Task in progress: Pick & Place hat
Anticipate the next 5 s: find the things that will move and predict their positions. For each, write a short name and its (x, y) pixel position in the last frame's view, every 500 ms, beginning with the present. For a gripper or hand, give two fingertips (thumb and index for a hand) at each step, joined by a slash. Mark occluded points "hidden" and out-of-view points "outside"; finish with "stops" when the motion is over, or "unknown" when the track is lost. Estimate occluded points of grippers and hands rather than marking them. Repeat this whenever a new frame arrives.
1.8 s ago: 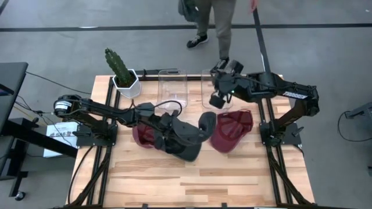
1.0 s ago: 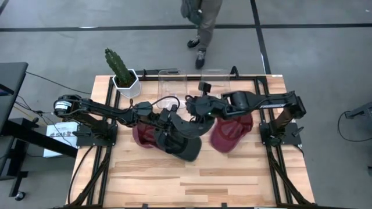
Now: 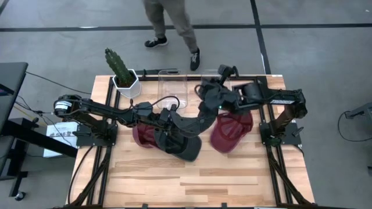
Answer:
robot's left gripper: (188, 130)/(188, 130) (188, 129)/(188, 129) (188, 130)/(188, 130) (187, 132)/(187, 132) (186, 138)/(186, 138) (187, 129)/(187, 129) (187, 128)/(187, 128) (187, 124)/(187, 125) (187, 125)/(187, 125) stops
robot's right gripper: (203, 80)/(203, 80) (194, 97)/(194, 97) (189, 99)/(189, 99) (194, 83)/(194, 83) (202, 101)/(202, 95) (202, 131)/(200, 121) (203, 132)/(201, 122) (204, 136)/(202, 127) (203, 133)/(201, 126) (202, 127)/(202, 126) (202, 121)/(202, 120)

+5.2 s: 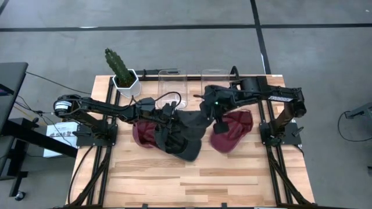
dark gray baseball cap: (194, 124) (204, 106) (215, 86) stops
hand on the right: outside outside outside outside outside (240, 204)/(240, 192) (240, 204)/(240, 189) (245, 206)/(248, 191) (251, 207)/(258, 194) outside outside
robot's left gripper: (188, 123)/(187, 128) (188, 123)/(187, 129) (188, 123)/(187, 129) (188, 123)/(187, 129) (188, 123)/(187, 128) (188, 123)/(187, 128) (188, 123)/(187, 128) (188, 123)/(187, 128) (188, 123)/(187, 128) (188, 126)/(187, 132) (183, 147)/(181, 153)
robot's right gripper: (204, 115)/(204, 115) (212, 97)/(212, 97) (219, 78)/(219, 78) (219, 72)/(219, 72) (215, 75)/(215, 74) (216, 74)/(216, 73) (216, 75)/(216, 72) (218, 75)/(218, 67) (222, 69)/(223, 60) (216, 81)/(217, 71) (212, 116)/(211, 105)

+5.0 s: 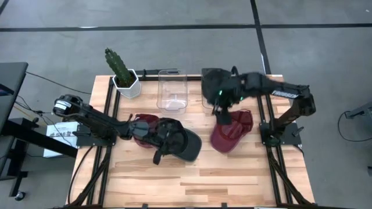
dark gray baseball cap: (178, 140) (178, 140) (178, 140) (178, 139) (178, 136) (182, 133) (193, 127) (198, 126) (199, 127) (200, 128) (201, 130)
robot's left gripper: (183, 147)/(181, 153) (179, 157)/(176, 163) (178, 159)/(176, 165) (179, 158)/(176, 164) (179, 158)/(176, 164) (179, 158)/(176, 164) (179, 157)/(177, 163) (178, 144)/(176, 151) (179, 115)/(180, 121) (180, 103)/(184, 107) (191, 99)/(195, 104)
robot's right gripper: (212, 116)/(211, 105) (202, 141)/(202, 131) (193, 161)/(192, 150) (183, 165)/(182, 155) (186, 155)/(186, 150) (193, 145)/(193, 144) (213, 130)/(213, 130) (217, 139)/(217, 139) (217, 140)/(217, 140) (215, 143)/(215, 143) (214, 144)/(214, 144)

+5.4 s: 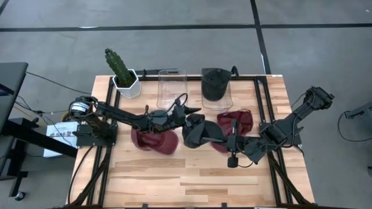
dark gray baseball cap: (202, 131) (201, 129) (199, 131) (198, 131) (198, 129) (198, 129) (192, 135) (181, 139) (178, 142) stops
robot's left gripper: (201, 110)/(204, 116) (197, 107)/(201, 112) (203, 118)/(204, 125) (197, 116)/(199, 123) (188, 110)/(191, 117) (171, 94)/(176, 101) (157, 101)/(161, 107) (164, 111)/(166, 118) (178, 111)/(177, 118) (180, 119)/(178, 126) (180, 122)/(177, 130)
robot's right gripper: (214, 141)/(214, 141) (213, 141)/(213, 141) (213, 139)/(213, 139) (213, 139)/(213, 139) (213, 139)/(213, 139) (214, 137)/(214, 137) (208, 147)/(208, 147) (205, 145)/(205, 145) stops

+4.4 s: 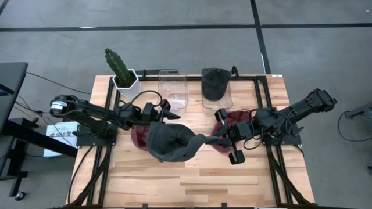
dark gray baseball cap: (178, 142) (177, 141) (178, 141) (181, 141) (183, 142) (183, 140) (186, 138) (193, 130) (193, 132) (196, 135) (199, 138)
robot's left gripper: (180, 119)/(178, 126) (180, 122)/(177, 130) (179, 127)/(178, 130) (177, 131)/(177, 131) (176, 133)/(175, 134) (177, 132)/(175, 135) (176, 134)/(176, 134) (176, 133)/(176, 133) (169, 134)/(169, 134) (173, 140)/(173, 140) (174, 140)/(174, 141)
robot's right gripper: (206, 144)/(206, 144) (206, 143)/(205, 143) (204, 140)/(204, 140) (204, 142)/(204, 141) (203, 142)/(203, 141) (202, 139)/(202, 139) (202, 141)/(202, 139) (201, 141)/(198, 129) (213, 140)/(210, 128) (223, 145)/(220, 134) (222, 149)/(219, 138)

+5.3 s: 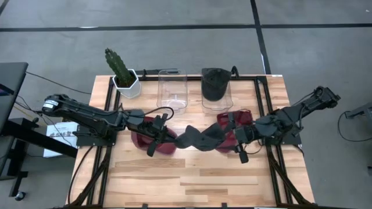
dark gray baseball cap: (201, 138) (201, 138) (201, 137) (206, 131) (210, 122) (212, 106) (215, 91) (216, 84) stops
robot's left gripper: (178, 141)/(178, 141) (178, 141)/(178, 141) (178, 140)/(178, 141) (179, 136)/(178, 140) stops
robot's right gripper: (216, 149)/(213, 138) (215, 150)/(211, 141) (213, 143)/(213, 143) (214, 138)/(213, 138) (217, 118)/(217, 118) (222, 94)/(221, 94) (216, 84)/(216, 83) (213, 79)/(212, 78) stops

